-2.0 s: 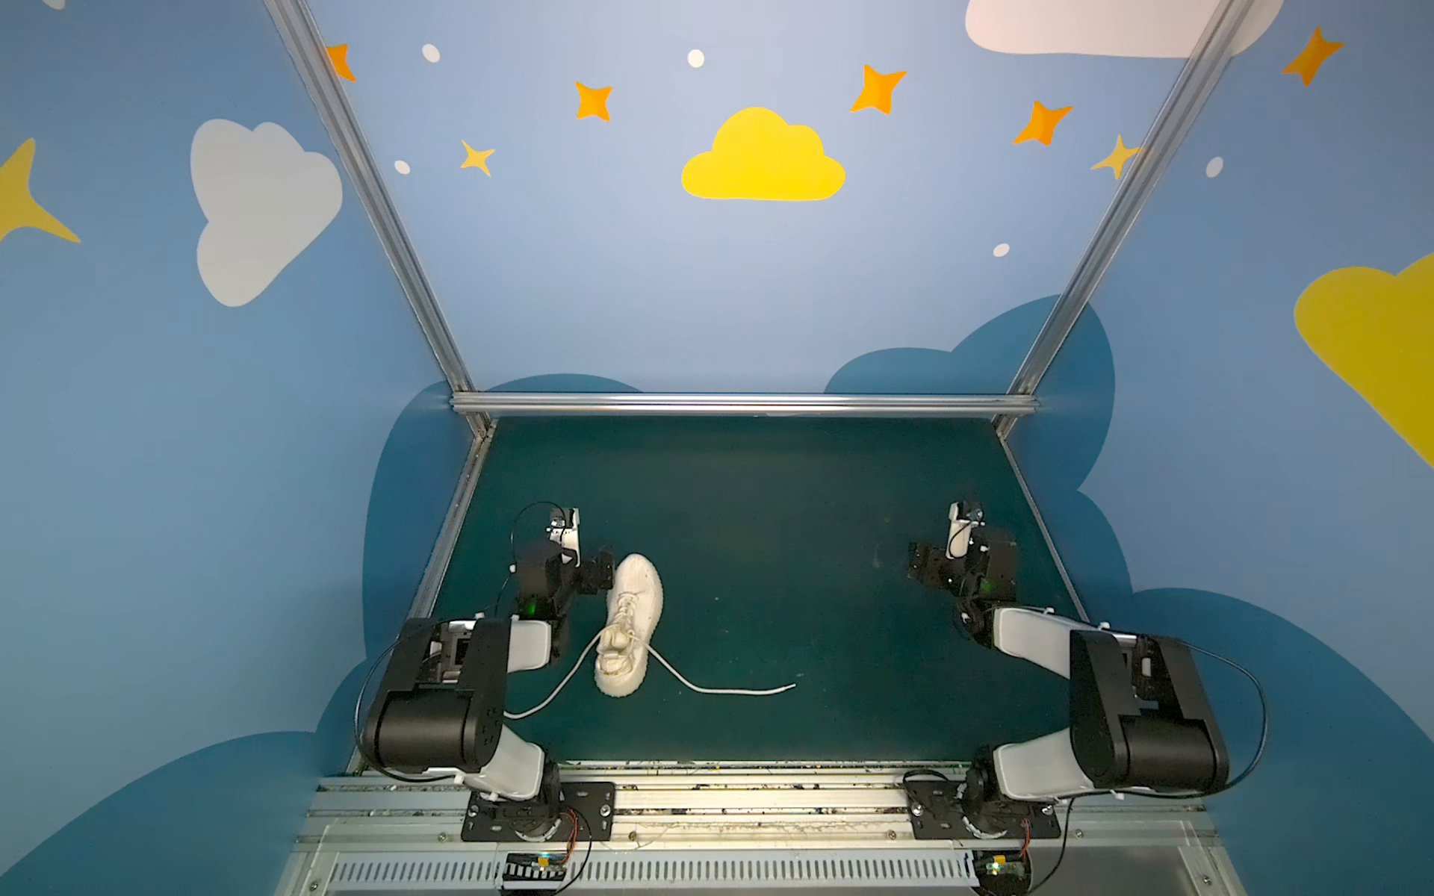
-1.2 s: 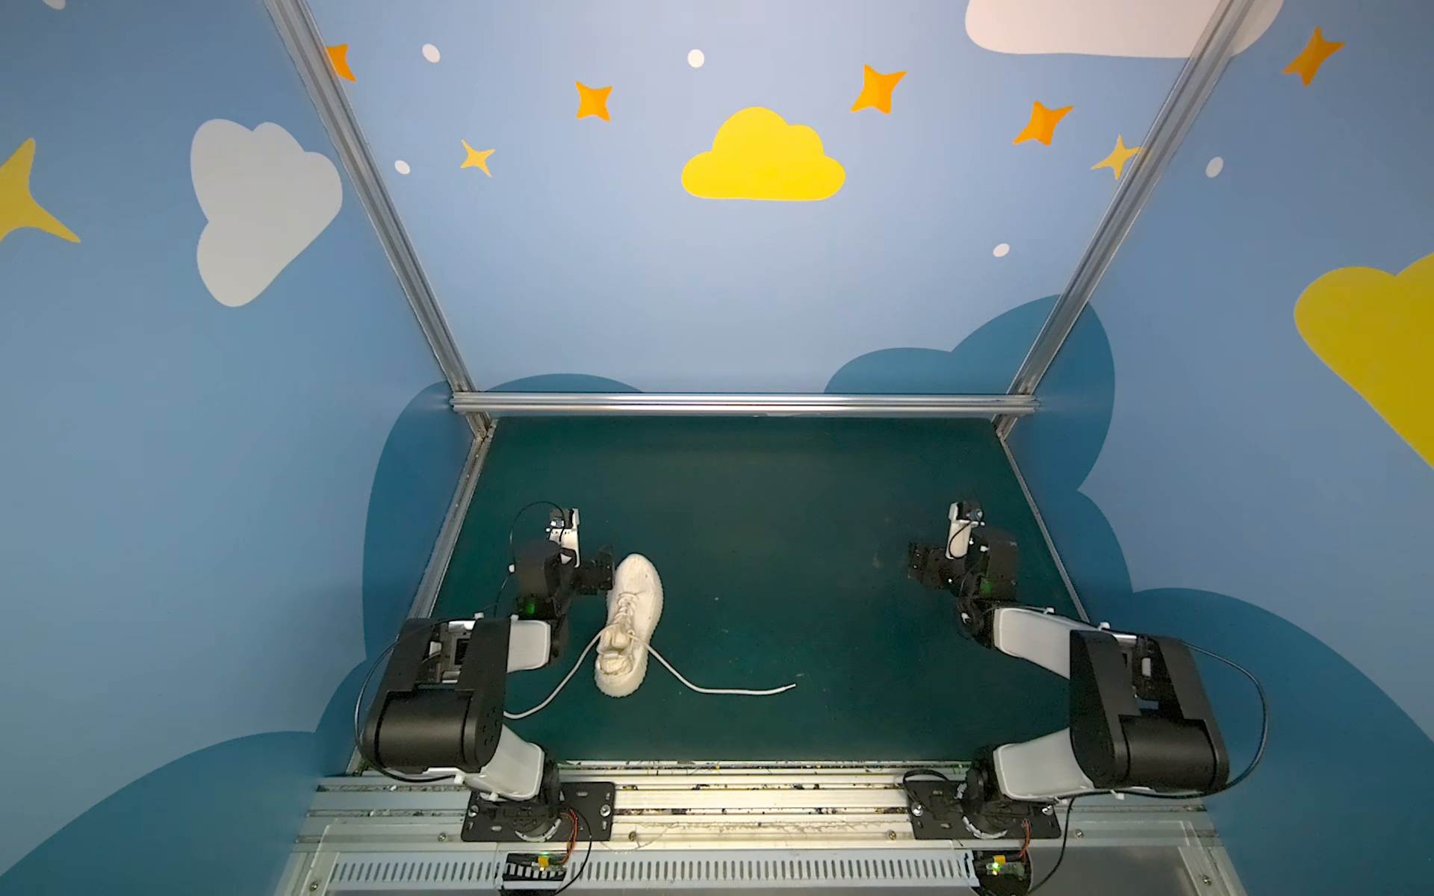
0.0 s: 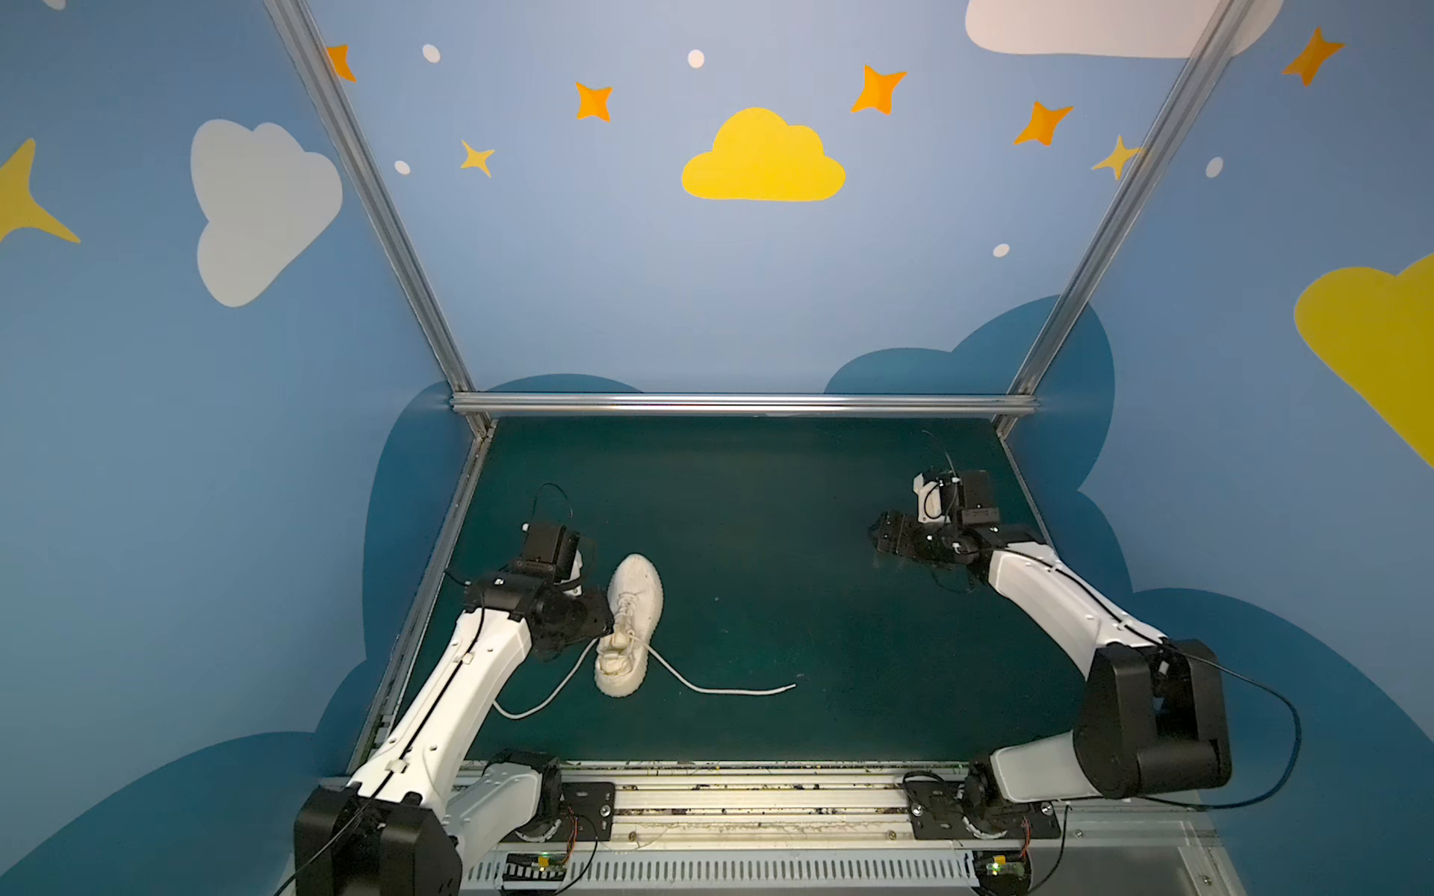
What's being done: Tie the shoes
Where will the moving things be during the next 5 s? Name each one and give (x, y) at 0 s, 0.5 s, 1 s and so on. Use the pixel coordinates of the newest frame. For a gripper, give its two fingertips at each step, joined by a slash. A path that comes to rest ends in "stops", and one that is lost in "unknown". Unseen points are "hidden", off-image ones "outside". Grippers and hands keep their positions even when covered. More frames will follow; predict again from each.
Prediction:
white sneaker: (630, 625) (630, 625) (661, 620) (690, 613) (710, 601) (731, 595) stops
white shoelace: (639, 665) (639, 665) (657, 657) (675, 647) (693, 637) (718, 632) stops
left gripper: (612, 605)/(609, 632) (621, 627)/(616, 645) (643, 611)/(637, 630) (666, 595)/(660, 615) (693, 583)/(688, 603) (719, 588)/(714, 606) (745, 594)/(739, 615) (757, 584)/(754, 606) (727, 571)/(730, 596) (669, 569)/(677, 598) (645, 571)/(655, 600)
right gripper: (876, 520)/(872, 551) (863, 522)/(860, 551) (865, 524)/(862, 554) (868, 527)/(864, 556) (872, 529)/(867, 558) (870, 529)/(865, 558) (845, 537)/(849, 563) (794, 551)/(821, 578) (767, 555)/(800, 582) (765, 554)/(802, 581) (793, 586)/(827, 620)

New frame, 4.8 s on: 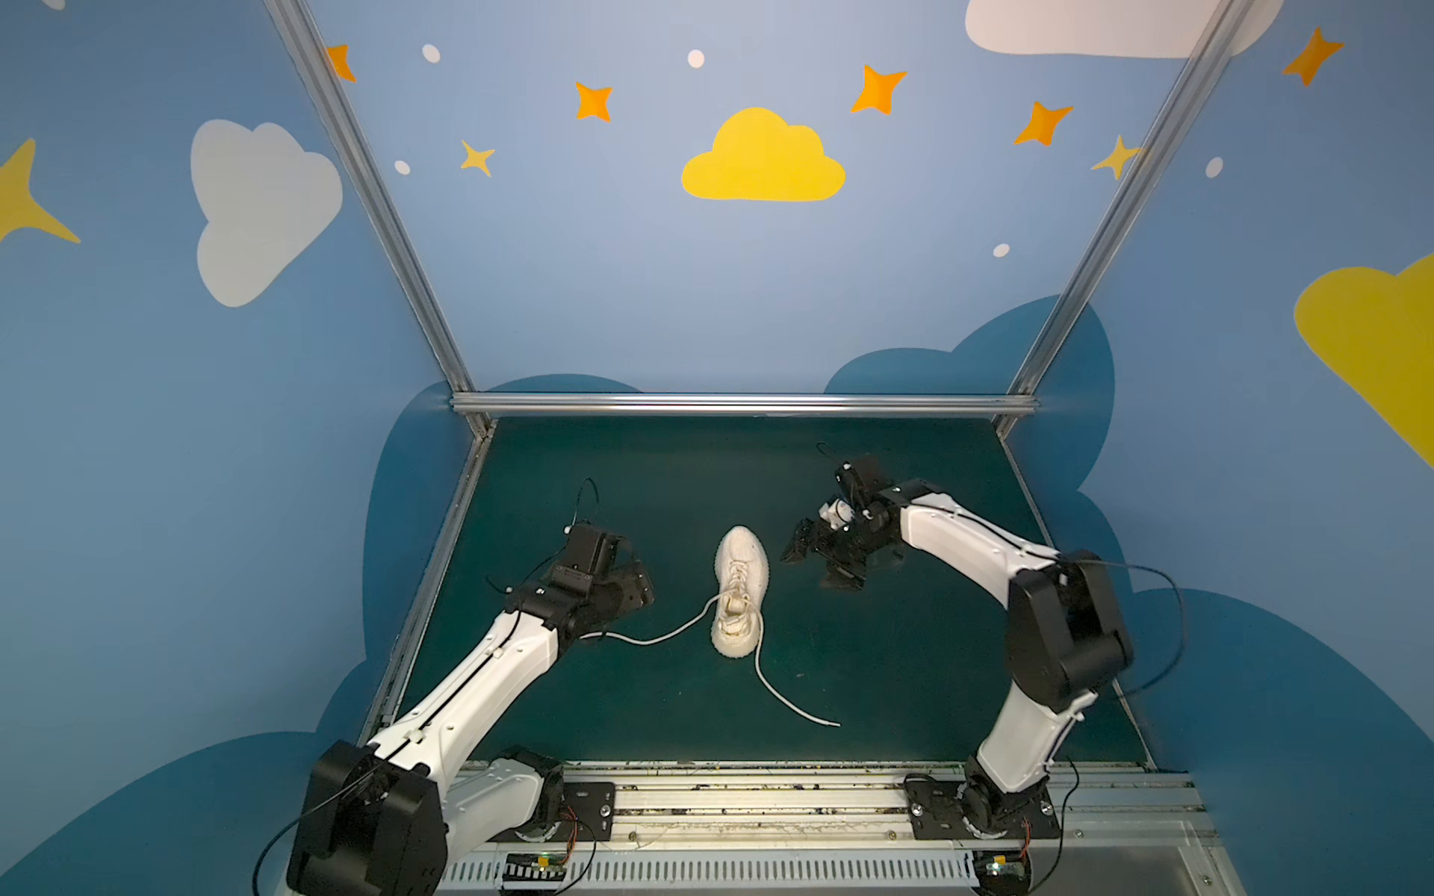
white shoelace: (726, 632) (726, 632) (726, 632) (726, 632) (726, 629) (726, 612) (717, 600) (692, 591) (686, 596) stops
left gripper: (641, 571)/(654, 600) (651, 571)/(657, 599) (660, 572)/(661, 598) (665, 574)/(665, 599) (666, 578)/(666, 603) (656, 580)/(656, 605) (639, 591)/(639, 616) (630, 603)/(630, 627) (636, 607)/(634, 629) (634, 607)/(632, 629) (632, 616)/(619, 636)
right gripper: (784, 556)/(820, 585) (807, 633)/(838, 673) (814, 685)/(841, 729) (803, 700)/(825, 732) (813, 708)/(822, 717) (849, 618)/(856, 625) (816, 573)/(818, 580) (710, 526)/(715, 531) (674, 542)/(679, 547) (656, 547)/(674, 553) (710, 523)/(725, 532)

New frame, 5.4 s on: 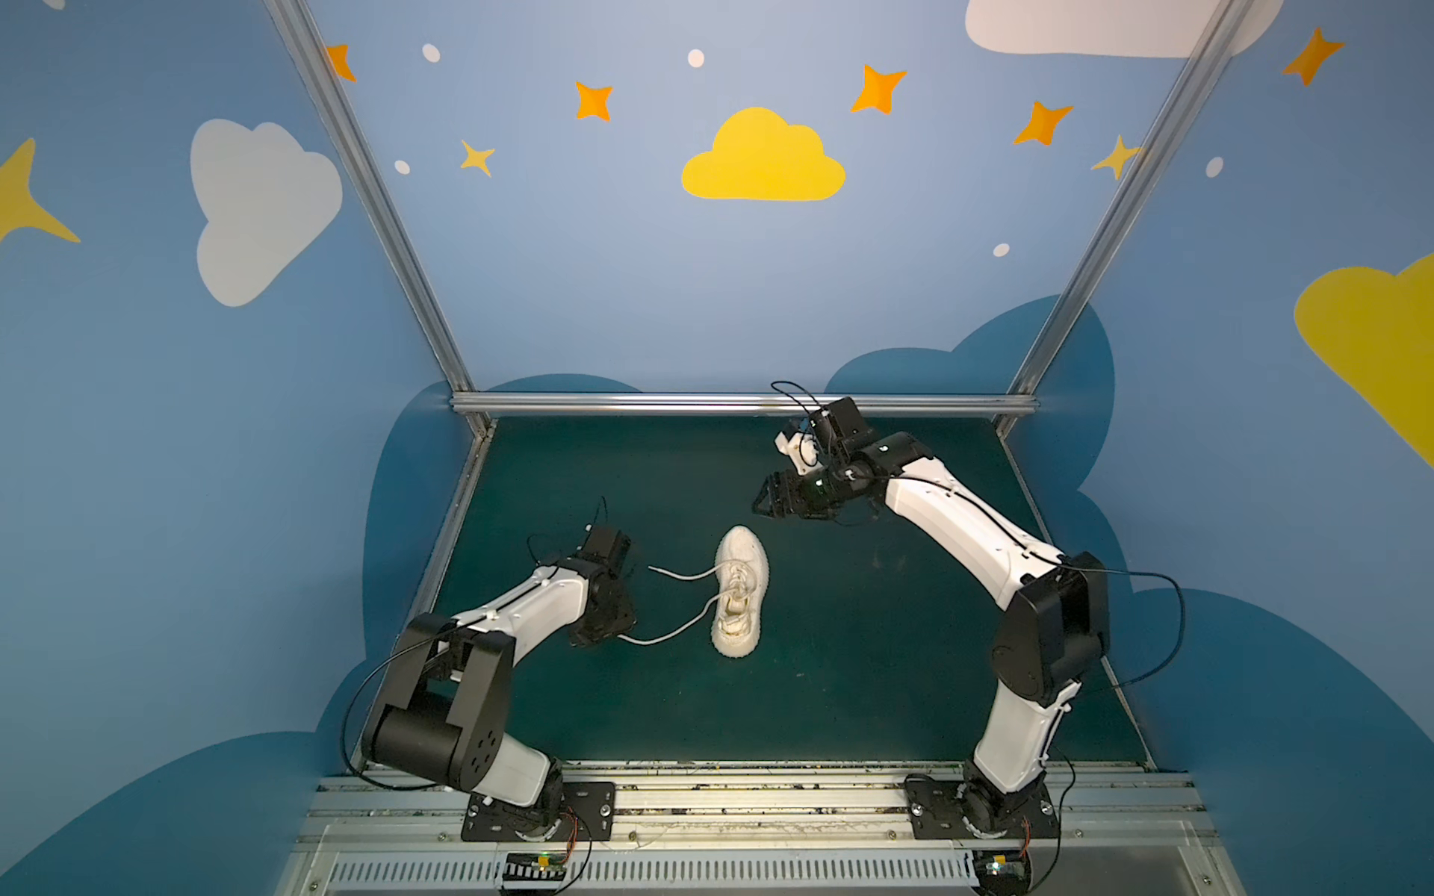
white shoelace: (683, 600) (683, 600) (683, 600) (686, 598) (696, 588) (717, 560) (755, 580) stops
left gripper: (630, 623)/(609, 641) (645, 614)/(614, 632) (639, 626)/(611, 638) (632, 629)/(621, 634) (659, 592)/(652, 597) (751, 517)/(744, 522) (856, 578)/(849, 582) (834, 548)/(818, 559) (794, 517)/(779, 534) (730, 517)/(722, 539) (716, 524)/(708, 546)
right gripper: (753, 504)/(766, 515) (786, 506)/(802, 520) (793, 505)/(811, 518) (803, 504)/(822, 517) (828, 513)/(849, 529) (901, 513)/(923, 540) (925, 515)/(952, 547) (901, 529)/(928, 558) (871, 543)/(898, 570) (832, 550)/(865, 575) (827, 566)/(861, 590)

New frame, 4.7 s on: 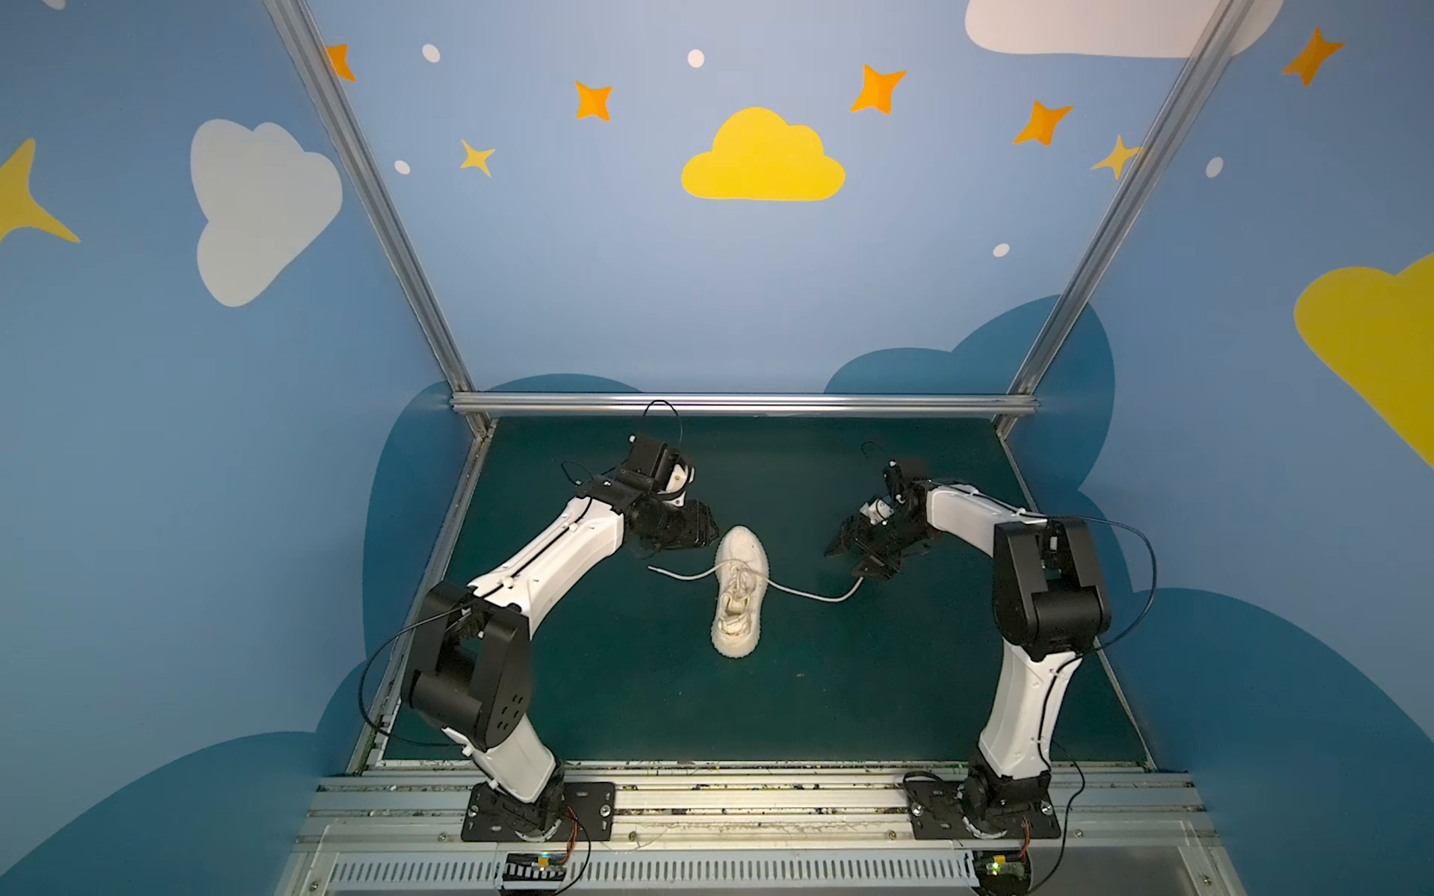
white shoelace: (757, 582) (760, 587) (760, 594) (760, 594) (760, 594) (756, 599) (753, 602) (751, 603) (742, 589) (733, 581) (727, 580)
left gripper: (717, 520)/(710, 542) (715, 526)/(706, 549) (715, 526)/(706, 549) (717, 526)/(708, 549) (721, 524)/(715, 549) (721, 526)/(715, 549) (727, 532)/(720, 552) (732, 537)/(725, 557) (736, 550)/(729, 568) (743, 560)/(735, 576) (751, 567)/(742, 580)
right gripper: (825, 551)/(858, 576) (829, 576)/(863, 600) (804, 598)/(831, 614) (825, 600)/(842, 614) (820, 603)/(840, 614) (816, 653)/(850, 657) (825, 663)/(848, 669) (829, 663)/(840, 668) (807, 633)/(814, 638) (781, 608)/(787, 612) (760, 591)/(765, 596)

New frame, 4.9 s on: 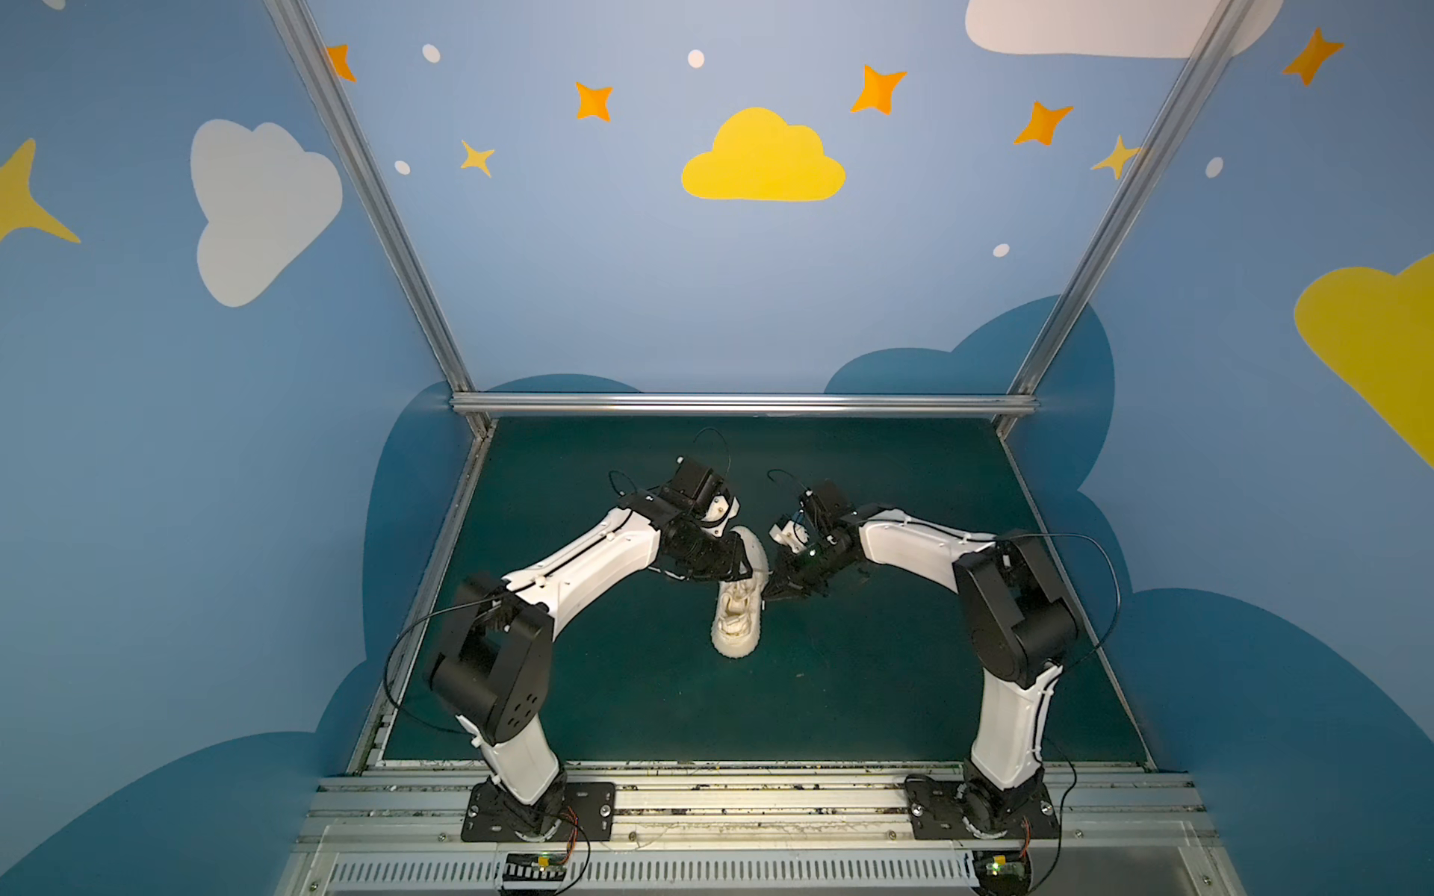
right gripper: (762, 594)/(766, 598) (753, 582)/(757, 587) (751, 580)/(755, 585) (741, 565)/(744, 570) (741, 573)/(744, 577) (742, 577)/(744, 581) stops

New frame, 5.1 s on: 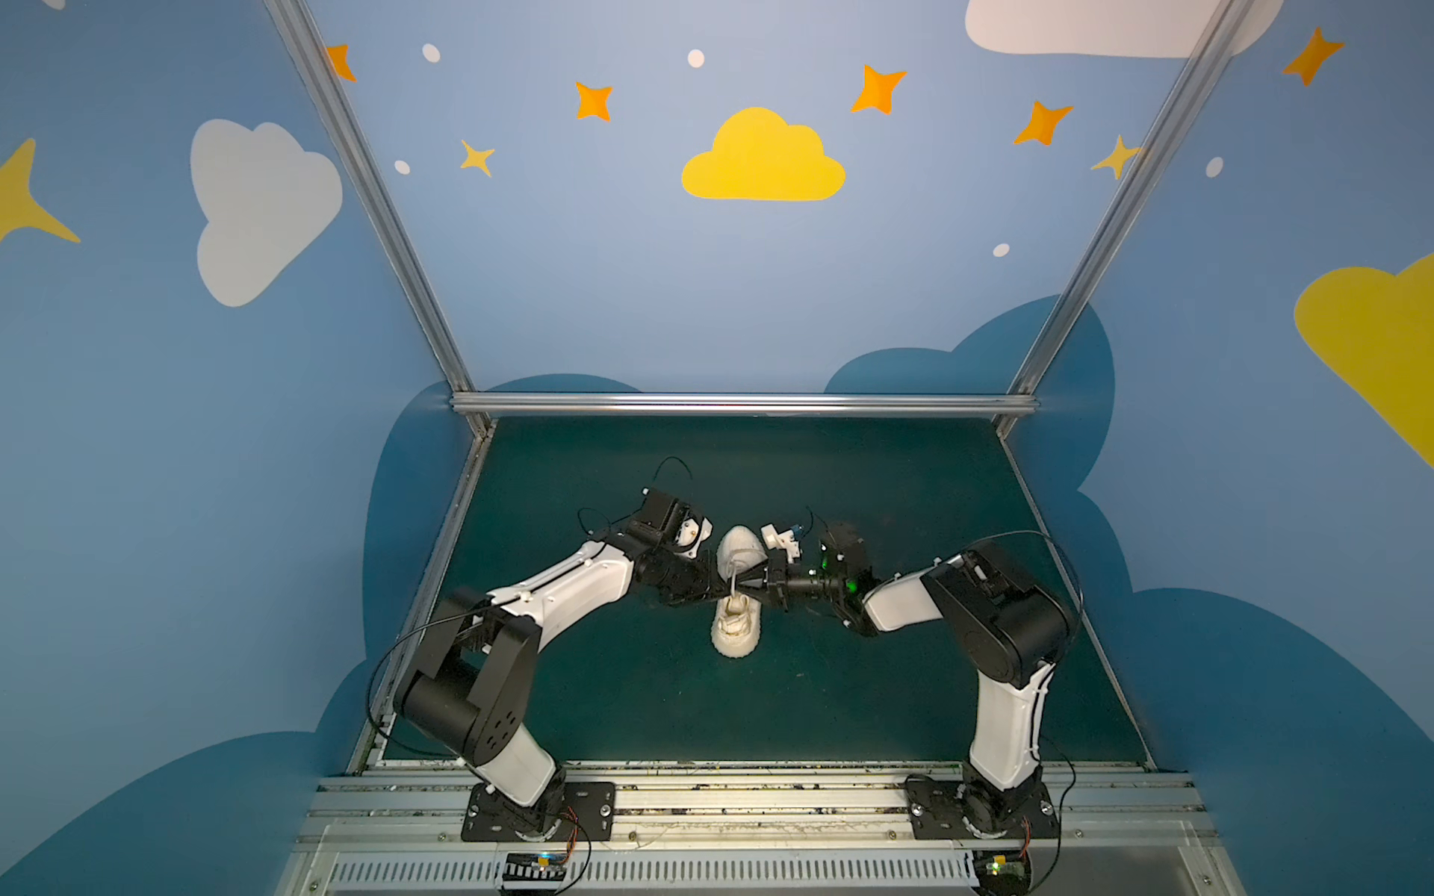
white shoelace: (721, 578) (721, 578) (721, 576) (719, 564) (719, 559) (718, 556) (719, 556) (721, 556) (721, 556) (724, 558) (748, 551)
left gripper: (730, 587)/(728, 594) (728, 587)/(726, 592) (718, 570)/(716, 574) (731, 512)/(729, 516) (734, 500)/(732, 505) (708, 511)/(704, 521) (695, 567)/(683, 582) (695, 578)/(679, 594) (696, 572)/(683, 585) (688, 576)/(681, 580) (679, 529)/(674, 533)
right gripper: (730, 578)/(735, 587) (732, 578)/(735, 587) (750, 583)/(752, 590) (760, 558)/(765, 565) (739, 538)/(744, 544) (738, 526)/(742, 531) (746, 520)/(748, 526) (751, 522)/(753, 529) (755, 523)/(757, 530) (764, 531)/(766, 535) (804, 544)/(807, 551)

